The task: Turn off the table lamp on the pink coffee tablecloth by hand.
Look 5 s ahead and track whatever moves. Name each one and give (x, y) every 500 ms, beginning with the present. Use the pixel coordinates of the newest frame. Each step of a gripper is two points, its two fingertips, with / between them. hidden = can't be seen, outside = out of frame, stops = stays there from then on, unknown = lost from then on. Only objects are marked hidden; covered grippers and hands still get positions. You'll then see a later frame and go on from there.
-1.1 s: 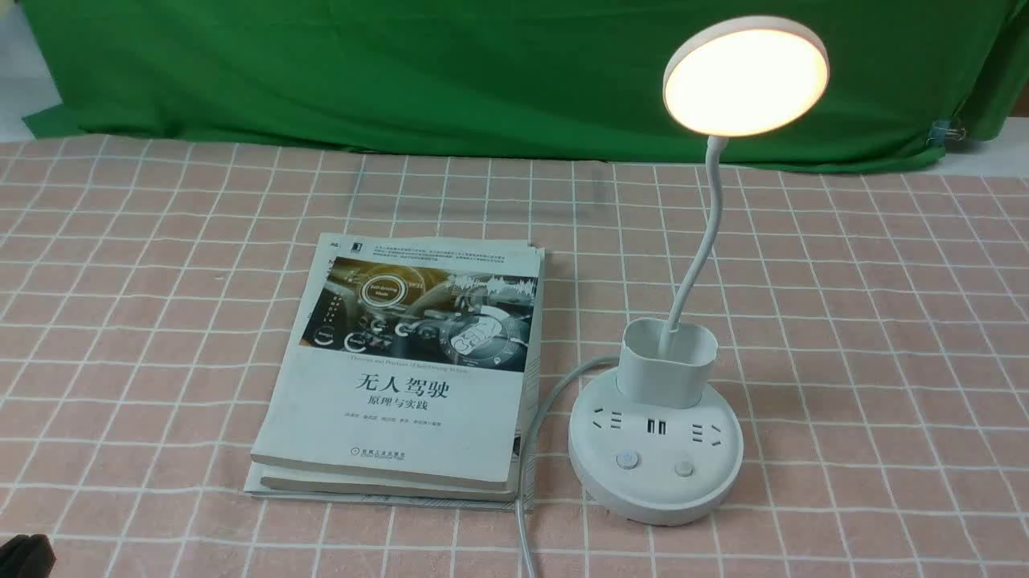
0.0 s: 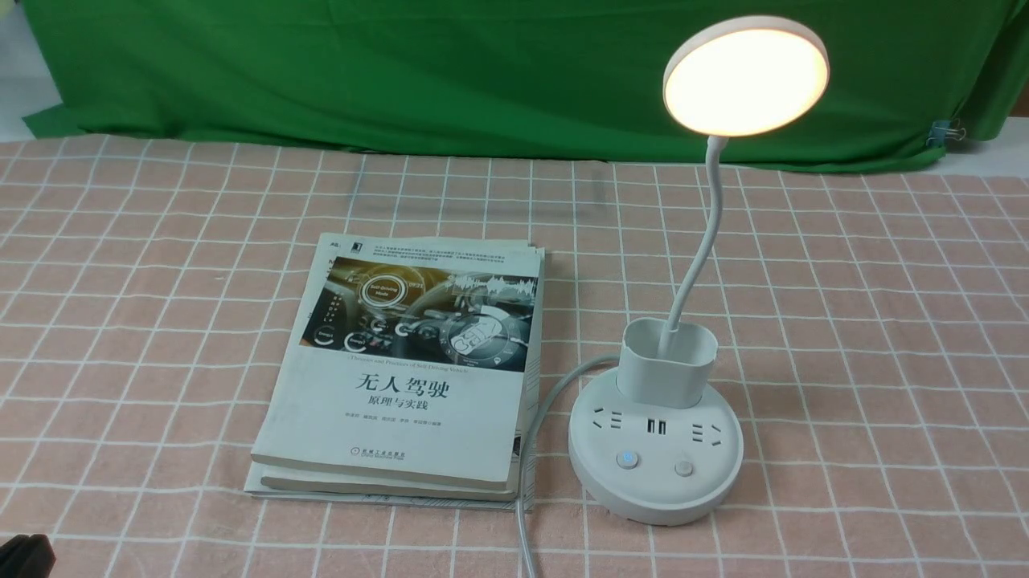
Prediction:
robot's right gripper: outside outside outside (1025, 454)/outside (721, 453)/(726, 451) (659, 417)/(663, 415) (657, 417)/(661, 415) (656, 429)/(661, 427) (661, 402)/(666, 400) (657, 428)/(662, 426) (746, 436)/(751, 434)

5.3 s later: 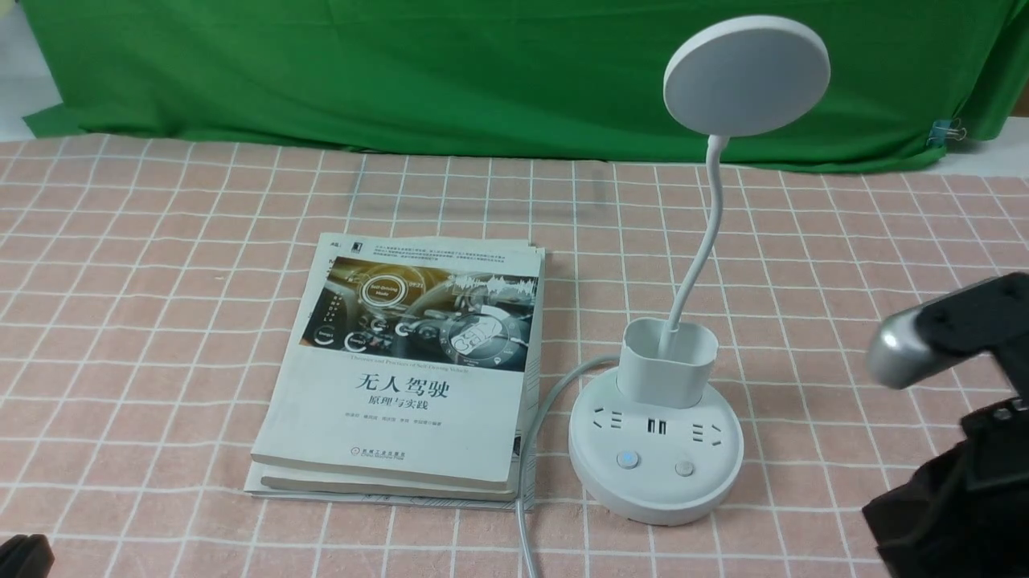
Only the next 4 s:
robot's right gripper: (844, 473)/(850, 470) (915, 406)/(920, 404) outside outside outside outside outside stops

